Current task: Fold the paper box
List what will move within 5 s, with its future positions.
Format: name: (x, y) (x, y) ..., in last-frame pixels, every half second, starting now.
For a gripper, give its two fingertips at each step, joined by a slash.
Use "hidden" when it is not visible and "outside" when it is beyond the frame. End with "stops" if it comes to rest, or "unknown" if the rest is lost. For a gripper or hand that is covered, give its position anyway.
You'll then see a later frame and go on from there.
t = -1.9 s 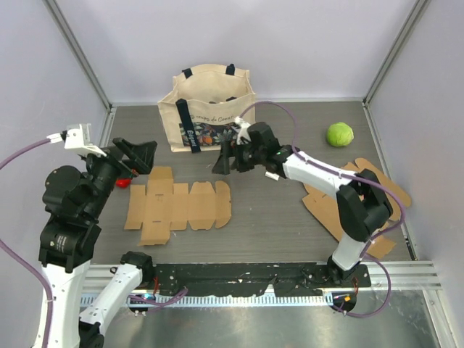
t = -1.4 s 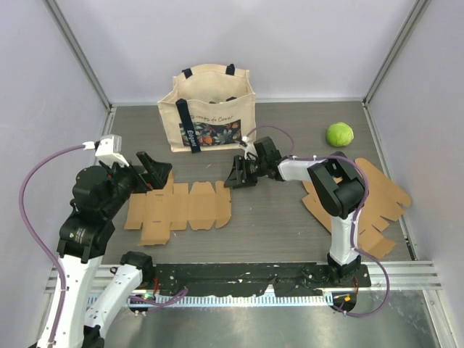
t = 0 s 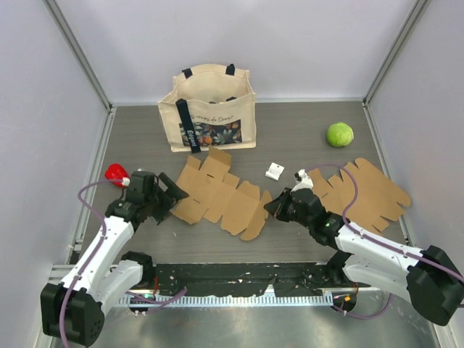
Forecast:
brown cardboard box blank: (219, 196) (222, 200) (225, 204) (232, 208) (235, 207) (237, 207) (233, 208) (226, 208) (219, 200) stops
robot's left gripper: (172, 213)/(187, 195) (177, 224)/(187, 206) (182, 213)/(183, 212) (194, 196)/(195, 196) (199, 190)/(200, 190) (202, 189)/(203, 189) (200, 185)/(202, 185) (197, 174)/(205, 172) (223, 161)/(229, 159) (222, 156)/(227, 155) (216, 158)/(223, 156)
robot's right gripper: (266, 206)/(266, 206) (267, 208)/(267, 208) (257, 191)/(276, 192) (226, 155)/(239, 144) (237, 162)/(241, 153) (235, 168)/(237, 161) (237, 173)/(237, 172) (246, 182)/(246, 182) (245, 175)/(245, 175) (241, 175)/(241, 175) (241, 177)/(241, 177)

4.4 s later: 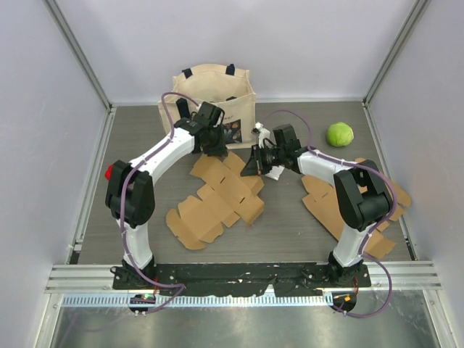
robot's left gripper: (222, 155)/(227, 154) (219, 160)/(226, 159) (218, 154)/(224, 152) (231, 162)/(233, 162) (238, 170)/(240, 170) (221, 190)/(234, 188) (195, 193)/(203, 191) (193, 183)/(198, 182) (194, 180)/(200, 178) (208, 178)/(211, 177) (221, 188)/(223, 188)
robot's right gripper: (242, 175)/(242, 175) (241, 177)/(241, 177) (239, 176)/(239, 176) (239, 175)/(240, 175) (241, 179)/(242, 179) (247, 181)/(247, 181) (245, 179)/(245, 179) (247, 176)/(247, 176) (256, 182)/(256, 182) stops

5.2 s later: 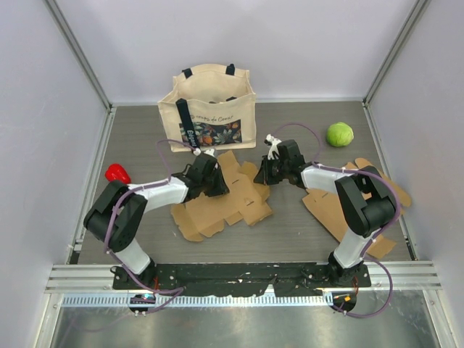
brown cardboard box blank: (223, 196) (221, 200) (231, 206) (233, 210) (236, 210) (234, 206) (233, 202) (235, 203) (239, 203) (243, 201) (242, 196)
robot's left gripper: (226, 191)/(228, 190) (219, 186)/(235, 184) (227, 163)/(242, 166) (232, 165)/(243, 170) (236, 169)/(236, 169) (223, 165)/(223, 165) (222, 165)/(222, 165) (224, 168)/(224, 168) (225, 169)/(225, 169) (212, 171)/(224, 173) (182, 181)/(199, 178)
robot's right gripper: (255, 181)/(255, 181) (253, 183)/(253, 183) (253, 179)/(253, 179) (251, 180)/(251, 180) (253, 175)/(261, 172) (256, 153)/(272, 164) (234, 158)/(241, 176) (239, 158)/(241, 170) (239, 161)/(240, 170) (240, 165)/(241, 168) (244, 171)/(245, 176)

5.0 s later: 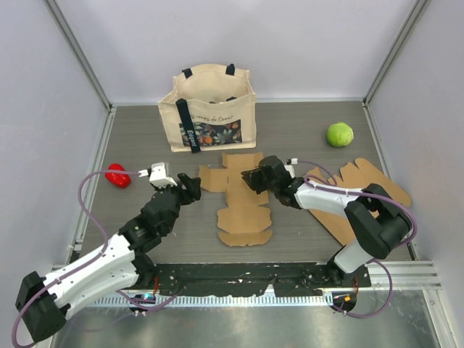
brown cardboard box blank: (242, 196) (242, 196) (242, 196) (240, 198) (237, 201) (240, 199) (242, 195) (246, 199) (250, 200) (253, 189) (254, 180)
robot's left gripper: (182, 180)/(199, 177) (209, 162)/(227, 160) (219, 168)/(230, 168) (225, 160)/(225, 160) (227, 162)/(227, 162) (225, 165)/(225, 165) (227, 162)/(228, 162) (228, 164)/(228, 164) (206, 172)/(224, 175) (180, 181)/(198, 178) (198, 192)/(214, 193)
robot's right gripper: (244, 173)/(245, 176) (256, 150)/(264, 160) (266, 149)/(276, 158) (260, 155)/(268, 165) (246, 152)/(253, 171) (244, 153)/(248, 173) (242, 150)/(245, 169) (244, 156)/(245, 163) (244, 164)/(244, 164) (246, 161)/(246, 162) (246, 158)/(246, 158)

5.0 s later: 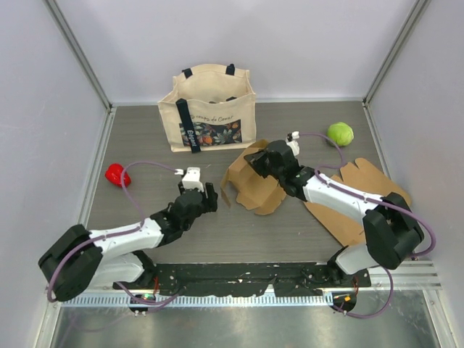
brown cardboard box blank: (254, 179) (259, 181) (262, 182) (265, 185) (268, 186) (265, 186) (260, 184) stops
robot's left gripper: (201, 192)/(216, 193) (220, 185)/(234, 187) (219, 189)/(234, 191) (224, 191)/(237, 193) (236, 186)/(247, 188) (233, 186)/(246, 188) (227, 185)/(240, 186) (221, 189)/(238, 191) (218, 184)/(234, 186) (235, 177)/(245, 179) (233, 181)/(244, 182)
robot's right gripper: (246, 158)/(246, 158) (244, 161)/(244, 162) (245, 160)/(245, 160) (245, 161)/(245, 161) (251, 165)/(251, 165) (255, 167)/(255, 167) (250, 166)/(250, 166) (246, 161)/(246, 162) (246, 162)/(246, 162) (248, 163)/(248, 163) (250, 166)/(250, 166)

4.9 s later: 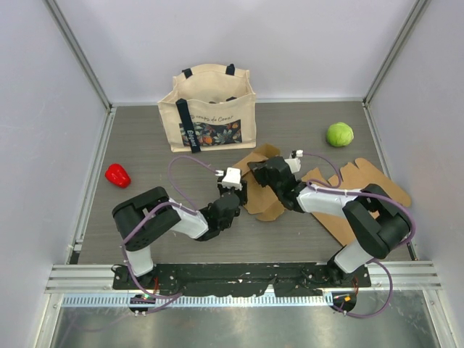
brown cardboard box blank: (261, 183) (261, 183) (260, 184) (257, 191) (244, 202) (239, 206) (236, 207) stops
robot's left gripper: (234, 180)/(245, 182) (233, 179)/(245, 180) (233, 175)/(240, 175) (231, 175)/(232, 175) (228, 177)/(229, 177) (226, 193)/(226, 194) (227, 189)/(227, 189) (223, 183)/(223, 183) (223, 182)/(224, 182) (220, 183)/(220, 183) (216, 181)/(218, 180)
robot's right gripper: (250, 165)/(250, 165) (250, 166)/(250, 166) (251, 166)/(251, 166) (247, 167)/(255, 177) (256, 168)/(276, 166) (250, 183)/(267, 175) (236, 187)/(255, 178) (238, 182)/(251, 193) (234, 177)/(239, 188) (236, 182)/(236, 182) (233, 180)/(233, 180)

